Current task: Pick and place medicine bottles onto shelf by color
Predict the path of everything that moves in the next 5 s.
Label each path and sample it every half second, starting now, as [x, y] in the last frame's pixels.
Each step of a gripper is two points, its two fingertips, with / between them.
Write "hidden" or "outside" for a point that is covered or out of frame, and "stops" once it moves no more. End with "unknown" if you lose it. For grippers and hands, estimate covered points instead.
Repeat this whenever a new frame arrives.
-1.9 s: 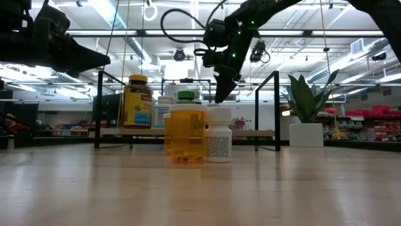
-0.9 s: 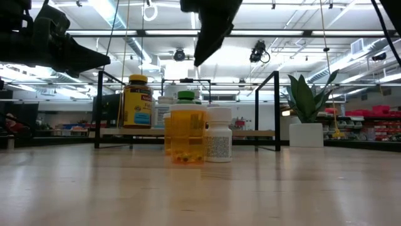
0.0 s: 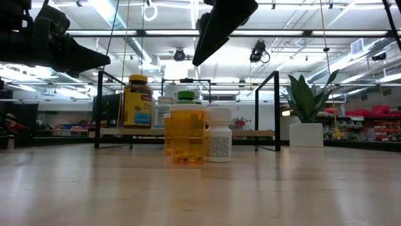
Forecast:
small white pill bottle: [218, 134] [218, 134] [218, 134] [217, 134] [212, 107] [208, 108] [211, 115] stops
robot's right gripper: [205, 53]/[197, 66] [214, 85]/[204, 92] [223, 117]/[211, 119] [219, 123]/[213, 123] [211, 91]/[210, 94] [207, 99]/[209, 100] [208, 107]/[211, 107] [206, 102]/[210, 102] [191, 68]/[196, 71] [169, 24]/[174, 36] outside/[165, 4]

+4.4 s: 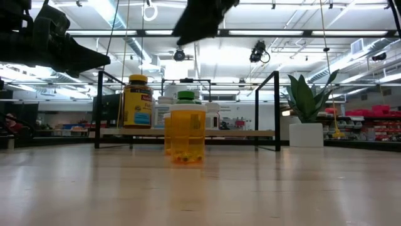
small amber pill bottle: [177, 134] [177, 134] [177, 134] [177, 134] [177, 134] [177, 134] [177, 134] [177, 134] [179, 134] [189, 114] [205, 102]
robot's right gripper: [173, 34]/[178, 44] outside/[166, 8] outside/[153, 11] [117, 6]/[125, 23] [119, 20]/[126, 36] [144, 78]/[149, 85] [161, 116]/[166, 117] [168, 129]/[171, 127] [172, 130]/[174, 128] [180, 116]/[182, 116] [206, 77]/[206, 81]

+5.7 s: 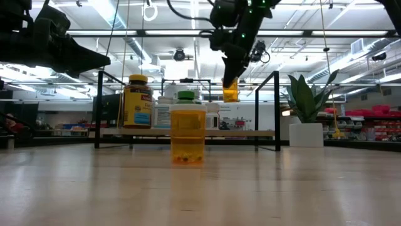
small amber pill bottle: [231, 89] [234, 109] [230, 113] [231, 116] stops
large amber pill bottle: [188, 134] [188, 134] [188, 134] [188, 134] [188, 134] [188, 134] [188, 134] [188, 134] [188, 132] [189, 131] [192, 125]
robot's right gripper: [224, 87]/[227, 87] [228, 107]/[232, 107] [224, 109]/[228, 109] [225, 117]/[229, 118] [226, 117]/[232, 117] [213, 85]/[220, 87] [176, 46]/[181, 63] [168, 87]/[170, 98] [171, 116]/[167, 123] [186, 147]/[181, 144] [185, 125]/[184, 125]

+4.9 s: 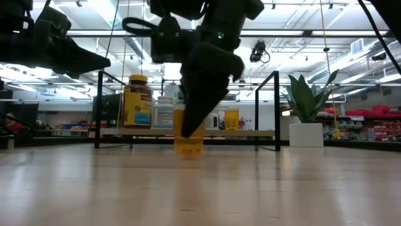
large amber pill bottle: [189, 130] [205, 103] [221, 87] [233, 109] [234, 115] stops
robot's right gripper: [187, 136]/[185, 134] [199, 86]/[199, 90] [220, 92]/[220, 94] [231, 113]/[233, 113] [230, 117]/[233, 117] [227, 113]/[231, 113] [221, 87]/[226, 90] [230, 36]/[233, 46] [265, 33]/[262, 48] [297, 52]/[286, 67] [314, 48]/[299, 65]

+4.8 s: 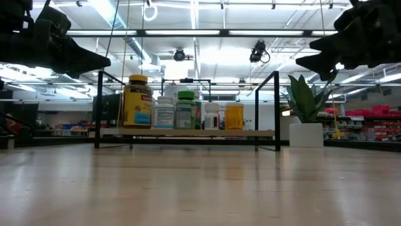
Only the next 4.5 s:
robot's right gripper: [309, 47]/[295, 63] [315, 54]/[300, 71] stops

